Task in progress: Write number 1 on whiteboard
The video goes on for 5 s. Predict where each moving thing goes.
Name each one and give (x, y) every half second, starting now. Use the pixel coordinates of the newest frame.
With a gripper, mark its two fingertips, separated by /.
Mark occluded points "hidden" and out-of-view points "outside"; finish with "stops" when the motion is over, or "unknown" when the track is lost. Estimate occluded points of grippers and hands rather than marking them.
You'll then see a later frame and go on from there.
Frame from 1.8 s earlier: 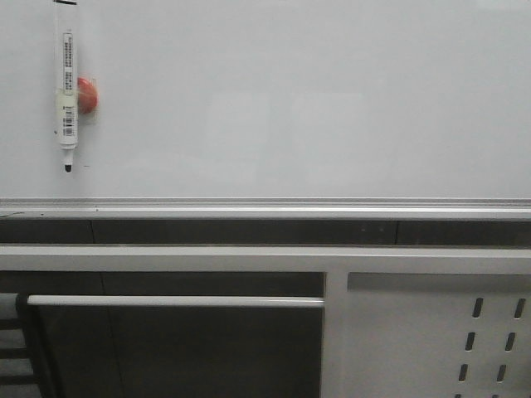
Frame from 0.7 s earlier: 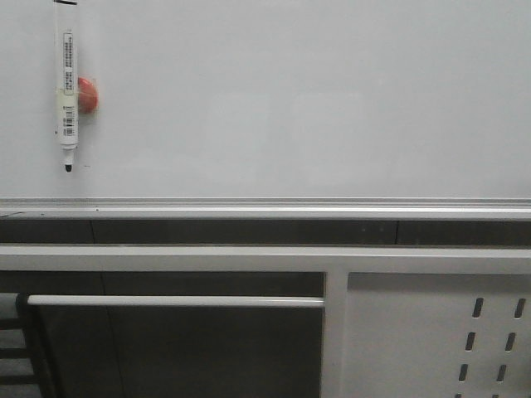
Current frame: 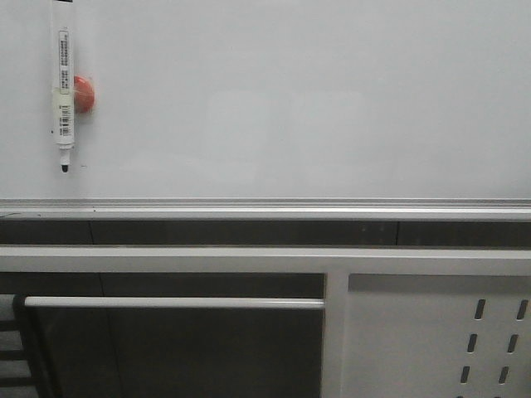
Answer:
white marker with red magnet: (68, 81) (68, 81) (68, 81) (68, 81) (69, 81) (76, 78) (72, 77) (76, 78) (75, 77) (90, 86) (105, 95)
left gripper: outside outside outside (69, 108)/(25, 85) (97, 116)/(58, 95) (87, 125)/(55, 102) (105, 170)/(73, 139) (108, 164)/(70, 137) (109, 162)/(66, 133) (105, 176)/(74, 148) (101, 190)/(81, 163)

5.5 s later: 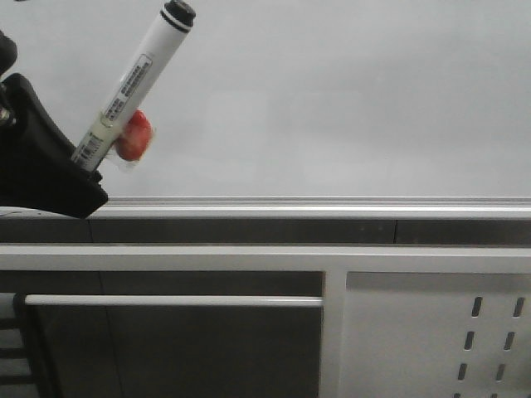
white marker with red magnet: (120, 104) (94, 159) (89, 153) (106, 162) (127, 144) (144, 130) (150, 145) (153, 146) (155, 147) (155, 145) (159, 148)
left gripper: (97, 205)/(88, 178) (59, 253)/(56, 224) (41, 252)/(44, 221) (49, 266)/(55, 235) (71, 255)/(71, 228) (86, 247)/(86, 217) (91, 255)/(91, 226) (94, 254)/(93, 224) (95, 253)/(95, 223) (95, 253)/(95, 223) (101, 250)/(97, 208)
right gripper: outside (239, 99)/(151, 0) (222, 117)/(131, 12) (210, 129)/(118, 19) (205, 129)/(114, 18) (204, 126)/(119, 24) (200, 158)/(129, 81) (194, 153)/(145, 102) (192, 151)/(156, 117) (202, 157)/(149, 99) (204, 150)/(160, 104)

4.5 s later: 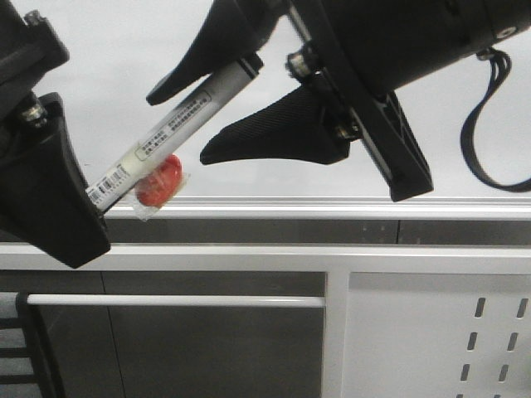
white marker with red magnet: (155, 145) (159, 148) (163, 151) (229, 120) (336, 67) (443, 14) (458, 22) (396, 5) (329, 0) (320, 0) (324, 0)
left gripper: (95, 253)/(95, 223) (101, 250)/(97, 208) (106, 248)/(99, 193) outside outside outside outside outside outside outside outside
right gripper: (202, 157)/(149, 99) (204, 150)/(160, 104) (205, 144)/(171, 109) outside outside outside (491, 0)/(473, 0) outside (332, 0)/(340, 0) (334, 0)/(345, 0) (324, 0)/(339, 0)

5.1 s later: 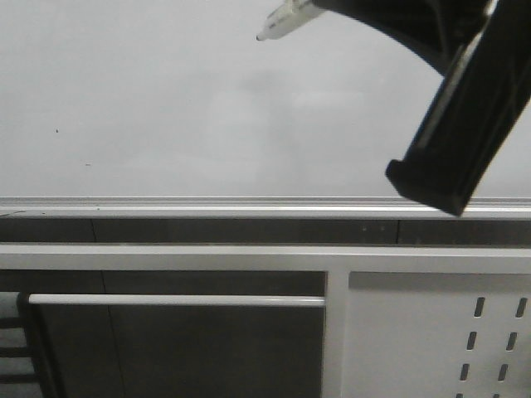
white marker with red magnet: (324, 0) (337, 0) (341, 8) (339, 21) (338, 30) (338, 34) (331, 53) (333, 52) (334, 51) (335, 94) (339, 137)
right gripper: (317, 0)/(334, 0) (322, 2)/(341, 0) (319, 9)/(341, 0) (312, 18)/(337, 0) (306, 25)/(334, 0) (307, 29)/(333, 4) (300, 50)/(321, 18) (301, 49)/(323, 17) (302, 47)/(325, 16) (299, 91)/(319, 60) (298, 136)/(317, 106)

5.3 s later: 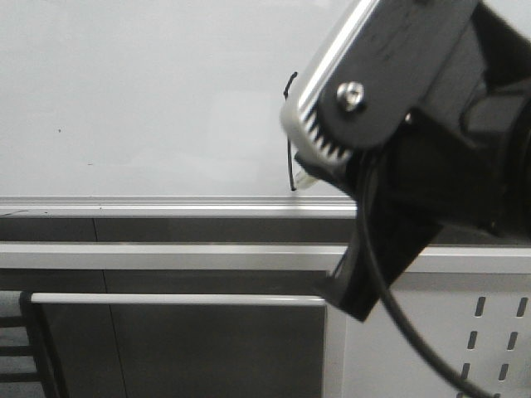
white marker with red magnet: (342, 158) hidden hidden (280, 0) (217, 0) hidden hidden hidden (67, 0) (60, 0) (57, 0)
left gripper: outside outside outside outside (2, 40)/(0, 0) (25, 60)/(21, 11) (56, 80)/(49, 22) (59, 42)/(45, 8) (61, 18)/(42, 0) stops

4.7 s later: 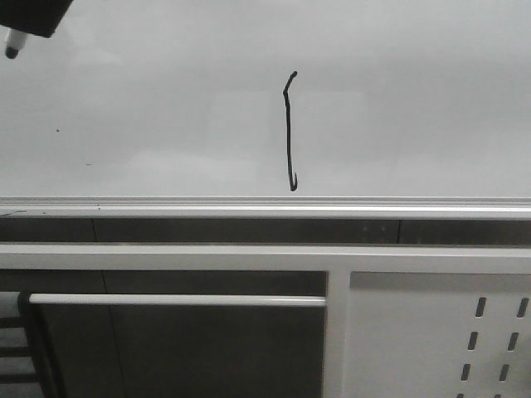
white marker with red magnet: (60, 0) (56, 0) (66, 0) (64, 2) (63, 18) (77, 44) (100, 68) (121, 83) (118, 89) (116, 96) (118, 98)
left gripper: (61, 17)/(41, 0) (63, 18)/(43, 0) (81, 0)/(58, 0) (95, 26)/(68, 13) (92, 80)/(63, 64) (103, 105)/(78, 94) (125, 131)/(104, 121) (147, 151)/(131, 137) (147, 161)/(137, 141) (147, 171)/(142, 146) (148, 170)/(144, 149)

